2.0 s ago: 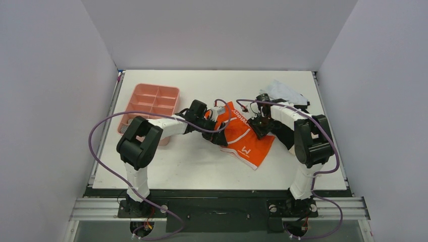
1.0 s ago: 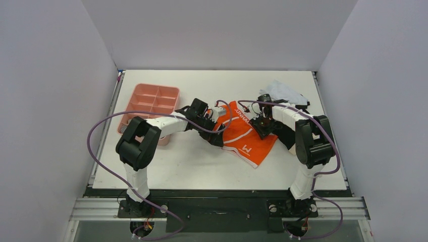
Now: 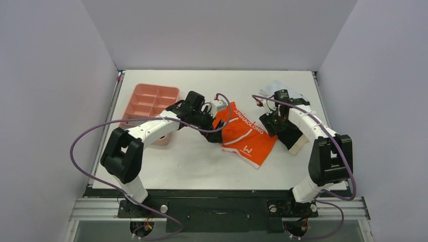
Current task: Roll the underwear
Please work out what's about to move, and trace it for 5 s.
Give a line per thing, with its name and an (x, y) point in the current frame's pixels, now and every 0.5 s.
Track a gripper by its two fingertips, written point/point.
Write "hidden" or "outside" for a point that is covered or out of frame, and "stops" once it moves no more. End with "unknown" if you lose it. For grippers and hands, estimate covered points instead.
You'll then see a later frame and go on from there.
orange underwear: (242, 134) (242, 134) (242, 134) (242, 134) (242, 134) (243, 134) (246, 135) (245, 135) (238, 124) (234, 121) (232, 121)
robot's left gripper: (214, 131)/(223, 141) (210, 131)/(219, 142) (215, 134)/(224, 147) (251, 155)/(254, 174) (253, 154)/(256, 170) (253, 167)/(254, 169) (257, 177)/(257, 177) (248, 142)/(248, 142) (226, 118)/(226, 118) (217, 121)/(217, 121) (210, 120)/(210, 120)
robot's right gripper: (270, 136)/(277, 132) (273, 144)/(280, 142) (271, 141)/(273, 141) (269, 144)/(269, 144) (268, 145)/(268, 145) (269, 145)/(269, 145) (276, 146)/(276, 146) (279, 129)/(279, 129) (255, 103)/(255, 103) (240, 102)/(241, 102) (231, 97)/(234, 97)

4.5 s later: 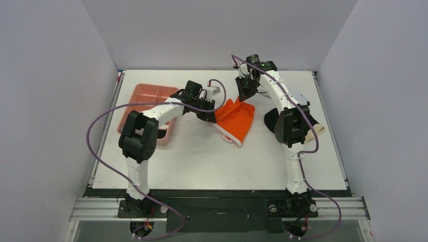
orange underwear: (234, 121) (232, 121) (230, 122) (229, 126) (229, 136) (228, 147) stops
robot's left gripper: (216, 121)/(216, 121) (210, 120)/(210, 120) (210, 121)/(210, 121) (209, 123)/(209, 123) (211, 128)/(211, 128) (210, 147)/(210, 147) (208, 150)/(208, 150) (208, 147)/(208, 147) stops
robot's right gripper: (239, 101)/(240, 101) (230, 97)/(234, 96) (229, 97)/(235, 95) (225, 110)/(230, 107) (229, 132)/(233, 128) (237, 150)/(241, 146) (227, 119)/(232, 115) (217, 125)/(222, 122) stops

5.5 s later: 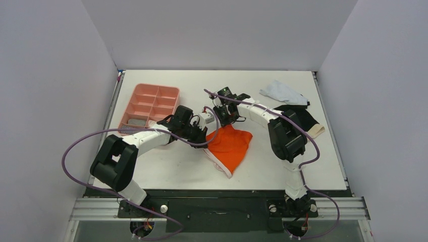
orange underwear: (228, 149) (228, 149) (229, 148) (231, 145) (232, 142) (232, 139) (232, 136) (231, 135) (230, 134) (229, 133) (227, 132)
robot's left gripper: (208, 146)/(208, 146) (208, 146)/(208, 146) (209, 144)/(209, 144) (210, 137)/(210, 137) (213, 135)/(213, 135) (218, 126)/(218, 126) (212, 120)/(212, 120) (210, 124)/(210, 124) (207, 126)/(207, 126) (205, 127)/(205, 127) (203, 126)/(204, 127)
robot's right gripper: (221, 127)/(223, 126) (224, 127)/(224, 127) (230, 121)/(230, 121) (237, 118)/(237, 118) (239, 117)/(239, 117) (242, 117)/(242, 117) (242, 113)/(242, 113) (241, 109)/(241, 109) (238, 112)/(238, 112) (236, 108)/(236, 108) (232, 105)/(236, 104)

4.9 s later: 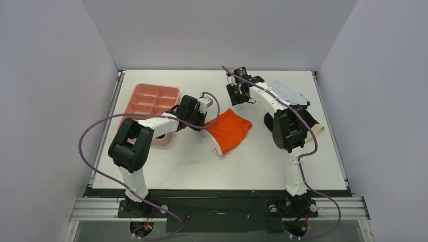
robot's left gripper: (204, 127)/(204, 127) (196, 122)/(208, 129) (207, 120)/(219, 133) (222, 144)/(229, 159) (222, 149)/(228, 165) (222, 142)/(229, 158) (224, 154)/(229, 168) (221, 154)/(227, 165) (221, 159)/(225, 170) (219, 159)/(223, 168) (205, 129)/(214, 137)
robot's right gripper: (232, 105)/(236, 104) (236, 115)/(240, 113) (243, 125)/(247, 122) (244, 130)/(248, 128) (248, 128)/(251, 126) (246, 128)/(249, 126) (244, 129)/(247, 126) (243, 131)/(245, 128) (247, 131)/(249, 129) (246, 129)/(250, 126) (240, 119)/(244, 116)

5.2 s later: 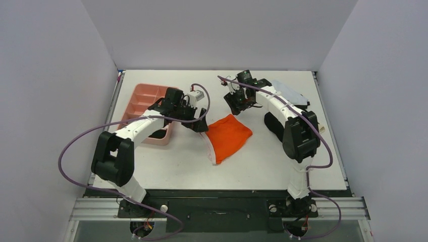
orange underwear: (226, 138) (226, 138) (226, 138) (227, 140) (227, 143) (231, 151) (233, 151) stops
robot's left gripper: (197, 123)/(208, 130) (192, 128)/(206, 133) (199, 127)/(209, 130) (204, 129)/(211, 131) (207, 133)/(208, 134) (211, 141)/(211, 141) (215, 138)/(215, 138) (222, 143)/(222, 143) (227, 148)/(227, 148) (225, 145)/(225, 145) (215, 142)/(215, 142)
robot's right gripper: (232, 114)/(238, 110) (223, 116)/(229, 112) (223, 118)/(229, 114) (224, 122)/(230, 118) (225, 122)/(226, 121) (233, 131)/(233, 131) (235, 126)/(235, 126) (237, 126)/(238, 126) (244, 127)/(245, 127) (245, 122)/(247, 120) (247, 117)/(253, 114)

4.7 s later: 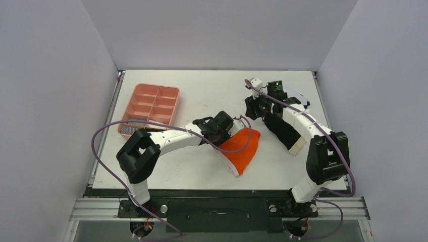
orange underwear: (236, 150) (235, 150) (234, 150) (236, 146) (237, 145) (238, 145) (246, 144) (252, 144) (252, 144) (252, 144) (245, 148)
robot's left gripper: (219, 142)/(219, 142) (206, 140)/(217, 151) (202, 128)/(214, 139) (198, 124)/(210, 137) (185, 116)/(199, 127) (173, 105)/(188, 112) (166, 103)/(182, 109) (168, 104)/(183, 110) (169, 104)/(184, 110) (169, 105)/(184, 110) (161, 103)/(177, 108)
robot's right gripper: (246, 115)/(251, 111) (246, 131)/(252, 127) (248, 143)/(253, 139) (253, 134)/(258, 129) (247, 118)/(252, 113) (241, 151)/(244, 145) (252, 155)/(255, 148) (268, 142)/(271, 136) (253, 127)/(258, 122) (237, 137)/(241, 132) (224, 146)/(226, 140)

